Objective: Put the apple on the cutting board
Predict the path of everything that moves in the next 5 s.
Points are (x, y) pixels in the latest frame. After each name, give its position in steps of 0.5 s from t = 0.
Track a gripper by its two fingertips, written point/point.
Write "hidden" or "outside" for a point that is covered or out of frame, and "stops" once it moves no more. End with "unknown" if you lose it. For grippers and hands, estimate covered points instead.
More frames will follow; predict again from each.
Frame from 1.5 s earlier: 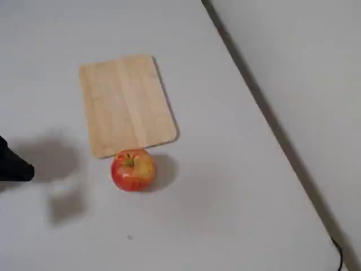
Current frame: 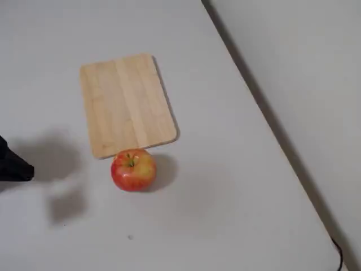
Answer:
red and yellow apple: (133, 170) (133, 170) (133, 170) (134, 170) (138, 169) (134, 149) (120, 102) (114, 83) stops
black robot gripper: (33, 168)/(32, 177) (76, 152)/(59, 172) (119, 135)/(87, 168) (155, 126)/(111, 166) (164, 146)/(121, 177) (162, 137)/(124, 165) (142, 84)/(114, 117) (136, 55)/(111, 98) (141, 42)/(111, 98) (106, 65)/(78, 113) (60, 97)/(36, 131)

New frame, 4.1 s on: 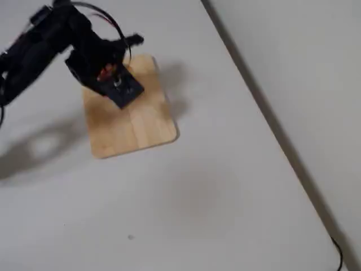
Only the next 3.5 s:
black robot gripper: (142, 39)/(111, 98) (96, 71)/(69, 116) (51, 104)/(28, 135) (31, 155)/(26, 167) (28, 164)/(27, 173) stops

